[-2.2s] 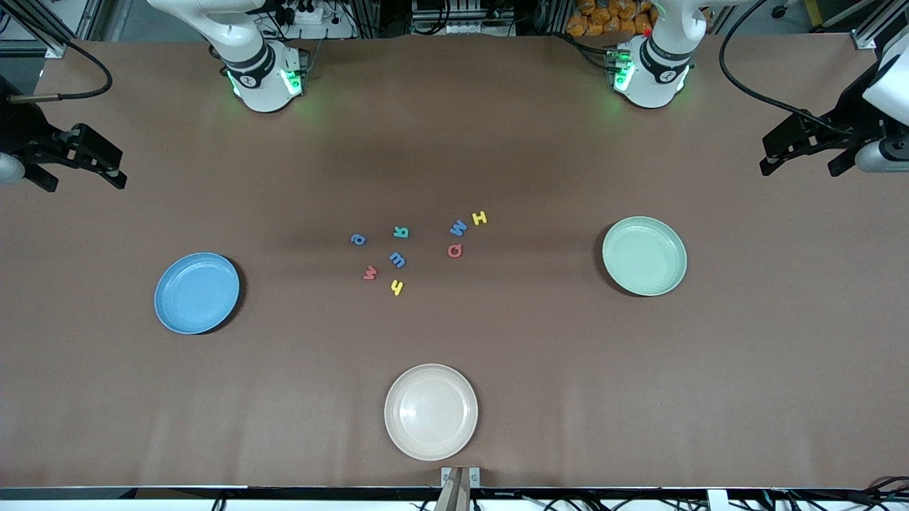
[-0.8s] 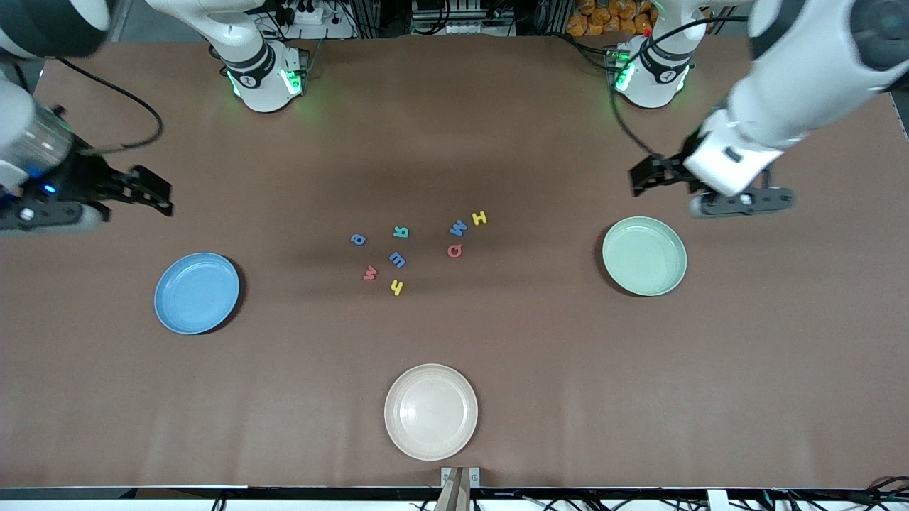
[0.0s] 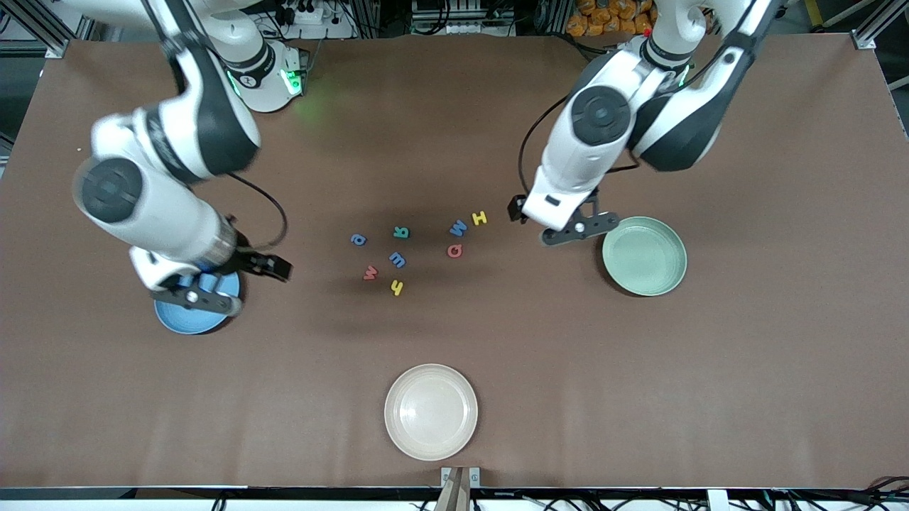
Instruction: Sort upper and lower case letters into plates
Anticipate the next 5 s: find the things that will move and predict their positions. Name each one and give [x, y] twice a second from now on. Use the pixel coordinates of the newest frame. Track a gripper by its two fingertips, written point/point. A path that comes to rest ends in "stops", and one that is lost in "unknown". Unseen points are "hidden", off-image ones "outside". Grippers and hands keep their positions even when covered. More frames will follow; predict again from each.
robot's left gripper: [524, 220]/[568, 209] [508, 250]/[546, 237] [460, 256]/[492, 237] [461, 250]/[493, 233] [468, 241]/[498, 223] [468, 235]/[497, 217] [466, 230]/[496, 213] [471, 224]/[501, 209] stops
robot's right gripper: [237, 267]/[283, 275] [276, 287]/[314, 301] [307, 277]/[340, 293] [324, 267]/[355, 283] [330, 240]/[362, 253] [339, 231]/[370, 245] [340, 230]/[371, 244] [339, 233]/[371, 244] [341, 231]/[373, 243] [349, 234]/[372, 243] [357, 237]/[370, 242]

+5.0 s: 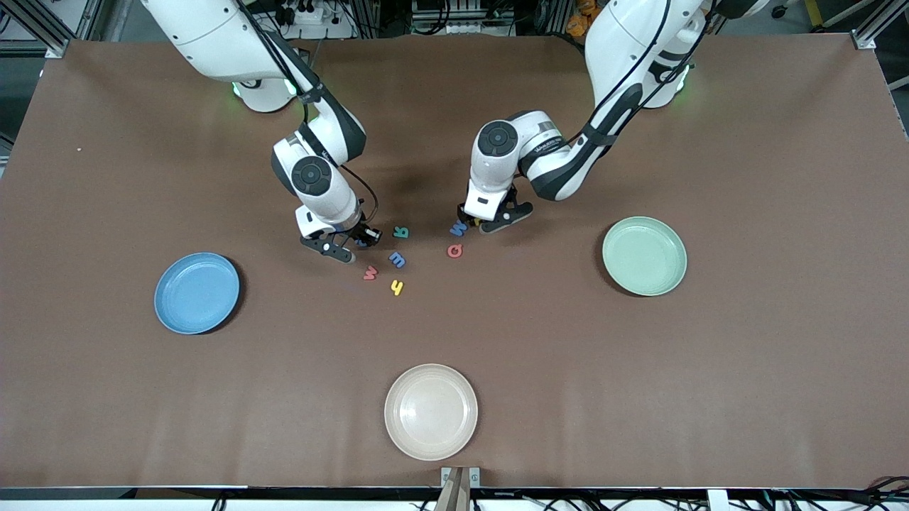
blue letter g: [358, 238] [324, 256] [252, 276] [203, 289] [192, 293] stops
yellow uppercase H: [479, 217] [479, 217] [479, 217] hidden hidden hidden hidden hidden hidden [632, 265] [632, 265]
robot's left gripper: [471, 222]/[497, 210] [472, 222]/[495, 211] [474, 221]/[489, 214] [477, 222]/[487, 217] [492, 233]/[503, 229] [552, 240]/[566, 238] [643, 256]/[657, 258] [633, 253]/[651, 256] [617, 250]/[655, 254] [565, 240]/[603, 237] [536, 244]/[572, 236]
robot's right gripper: [357, 237]/[370, 242] [337, 254]/[349, 260] [261, 273]/[275, 278] [184, 280]/[200, 285] [165, 277]/[206, 288] [224, 278]/[263, 289] [303, 275]/[338, 288] [354, 281]/[386, 297] [389, 272]/[421, 287] stops

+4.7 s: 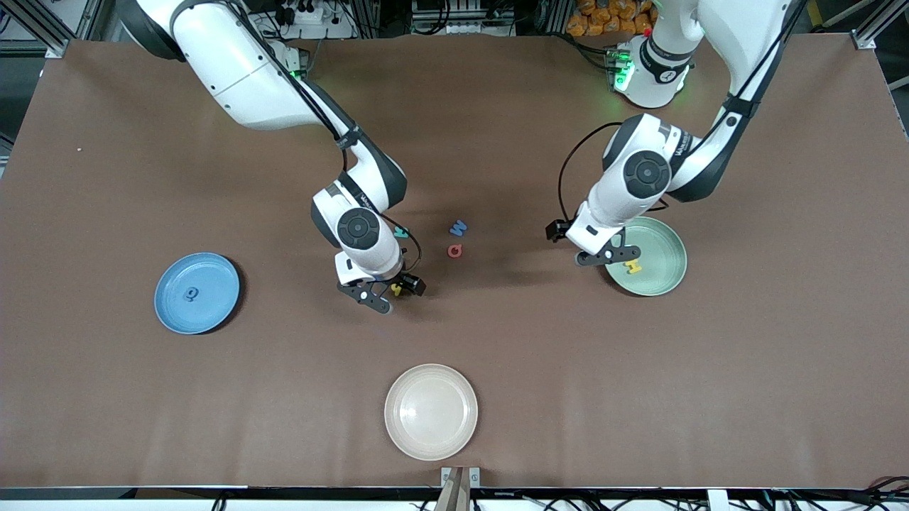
robot's left gripper: [556, 240]/[593, 235] [524, 247]/[559, 238] [505, 252]/[539, 241] [502, 252]/[535, 241] [493, 253]/[525, 239] [472, 243]/[501, 223] [463, 237]/[489, 216] [464, 240]/[492, 219] [450, 233]/[478, 214] [444, 239]/[472, 220] [446, 243]/[474, 223]
robot's right gripper: [383, 273]/[415, 289] [386, 275]/[417, 291] [388, 278]/[414, 291] [397, 284]/[406, 289] [361, 296]/[370, 301] [237, 286]/[248, 290] [197, 279]/[209, 284] [184, 272]/[220, 289] [213, 272]/[250, 290] stops

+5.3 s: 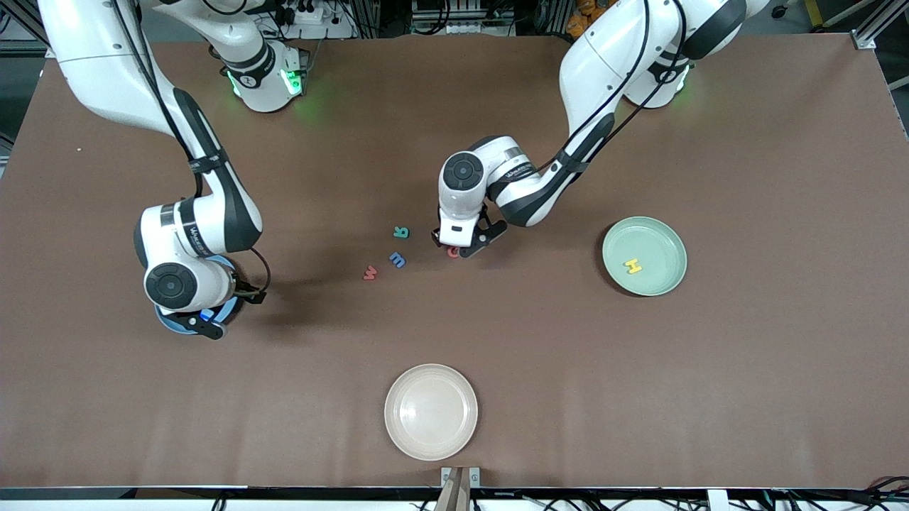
robot's left gripper: [447, 242]/[470, 225] [450, 240]/[465, 229] [451, 239]/[464, 230] [451, 239]/[464, 230] [451, 242]/[463, 233] [453, 243]/[465, 235] [455, 238]/[467, 229] [484, 237]/[497, 231] [551, 243]/[567, 240] [610, 245]/[627, 244] [620, 248]/[641, 248]
robot's right gripper: [218, 273]/[254, 291] [221, 273]/[257, 290] [237, 273]/[273, 291] [256, 278]/[292, 294] [280, 284]/[316, 299] [314, 272]/[347, 290] [331, 272]/[363, 290] [359, 267]/[390, 282] stops

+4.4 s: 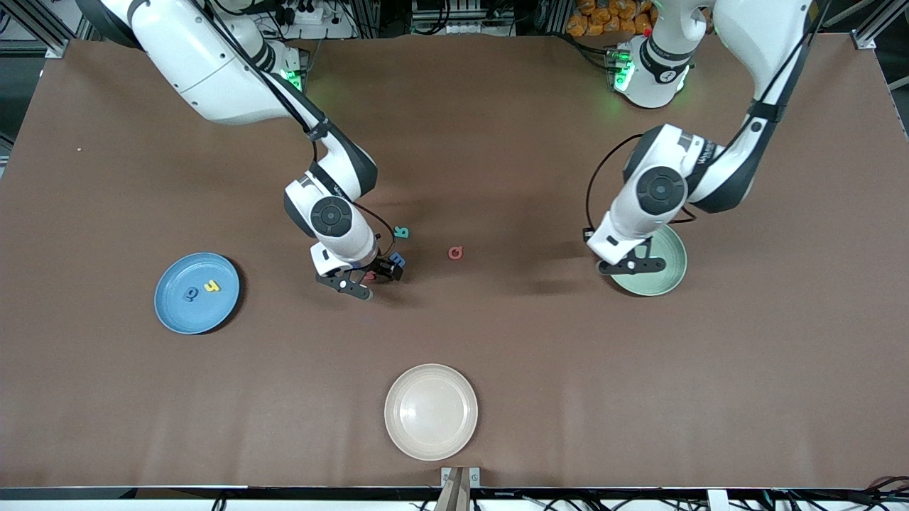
red lowercase w: [371, 273] [370, 274] [370, 275] [360, 278] [296, 297] [241, 302] [208, 309] stops
robot's left gripper: [598, 245]/[615, 244] [624, 249]/[640, 249] [608, 245]/[644, 244] [556, 243]/[592, 236] [485, 237]/[519, 224] [464, 255]/[495, 239] [460, 263]/[489, 242] [446, 260]/[475, 240] [445, 263]/[474, 244] [445, 262]/[464, 249] [447, 261]/[462, 251]
robot's right gripper: [359, 264]/[392, 276] [357, 264]/[389, 276] [362, 266]/[384, 275] [366, 271]/[375, 275] [293, 292]/[303, 296] [228, 301]/[238, 305] [192, 299]/[212, 306] [183, 294]/[222, 308] stops

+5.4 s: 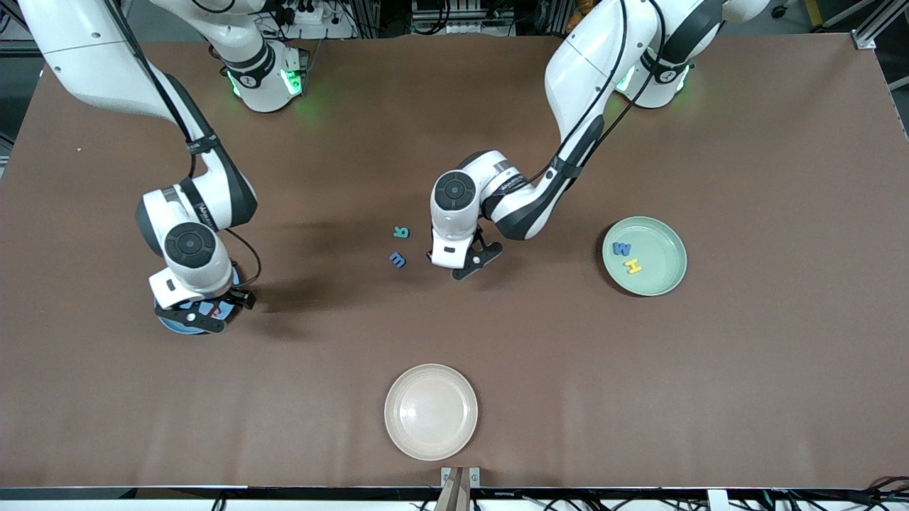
robot's left gripper: [448, 261]/[461, 252] [448, 263]/[461, 254] [459, 260]/[474, 251] [513, 266]/[530, 261] [609, 258]/[627, 260] [659, 249]/[677, 254] [638, 246]/[677, 254] [562, 238]/[600, 236] [552, 243]/[590, 237] stops
robot's right gripper: [200, 293]/[240, 305] [241, 290]/[281, 298] [289, 281]/[329, 283] [342, 260]/[380, 251] [360, 267]/[393, 247] [379, 260]/[409, 238] [378, 265]/[407, 244] [381, 272]/[410, 251] [381, 274]/[407, 253] [390, 271]/[400, 263] [371, 283]/[381, 278]

